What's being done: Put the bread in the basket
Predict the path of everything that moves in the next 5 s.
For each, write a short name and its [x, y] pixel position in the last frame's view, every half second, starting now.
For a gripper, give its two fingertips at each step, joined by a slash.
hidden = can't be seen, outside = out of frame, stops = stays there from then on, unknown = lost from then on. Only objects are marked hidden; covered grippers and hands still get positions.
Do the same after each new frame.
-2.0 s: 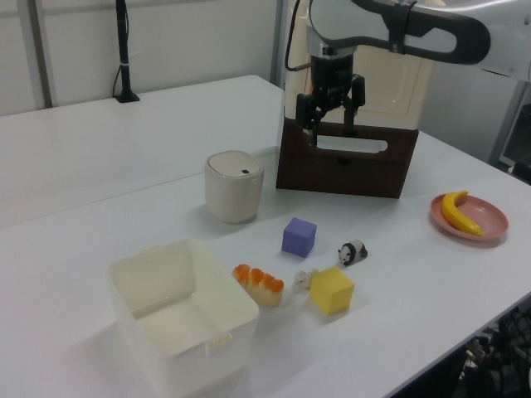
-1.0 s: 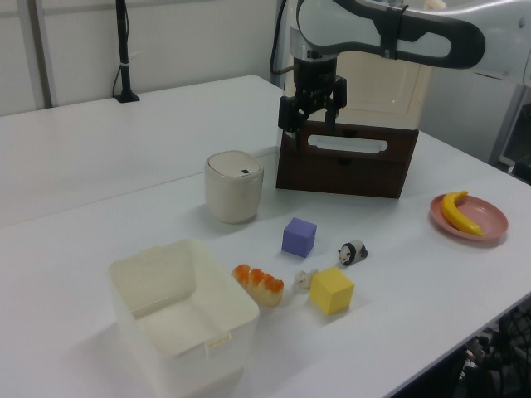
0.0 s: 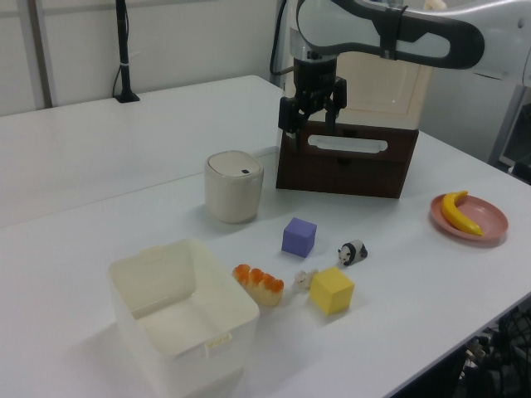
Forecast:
black robot gripper: [295, 148]/[329, 134] [295, 149]/[330, 135] [295, 152]/[330, 137] [293, 159]/[327, 142] [283, 175]/[315, 155] [271, 204]/[296, 179] [275, 221]/[289, 193] [279, 254]/[288, 224] [283, 268]/[283, 238] [275, 278]/[273, 249] [253, 277]/[259, 250]

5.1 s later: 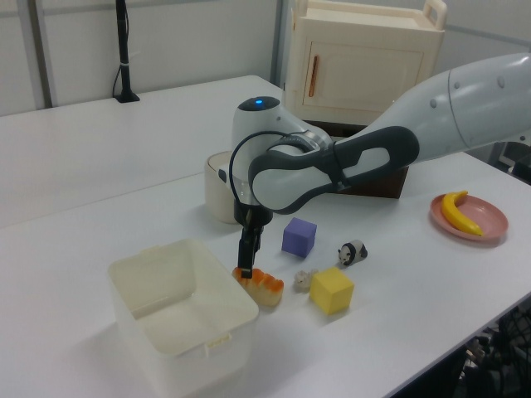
orange-topped bread loaf: [257, 285] [257, 285] [257, 287] [257, 288] [253, 257] [247, 214] [224, 221] [207, 255] [193, 307] [185, 294] [185, 294]
black robot gripper: [246, 276]/[255, 250] [241, 289]/[257, 262] [244, 288]/[255, 269] [248, 285]/[253, 273] [244, 253]/[250, 242] [237, 208]/[245, 198] [214, 215]/[223, 204] [196, 239]/[208, 226] [180, 263]/[204, 244] [188, 235]/[225, 212] [244, 173]/[280, 158]

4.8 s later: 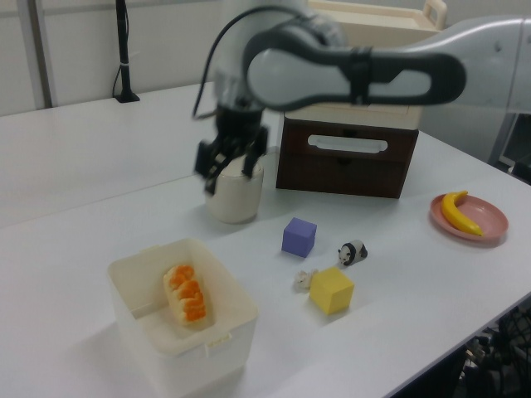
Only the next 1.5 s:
black robot gripper: [210, 193]/[246, 177] [291, 146]/[326, 131] [344, 119]/[378, 106] [344, 129]/[377, 114]

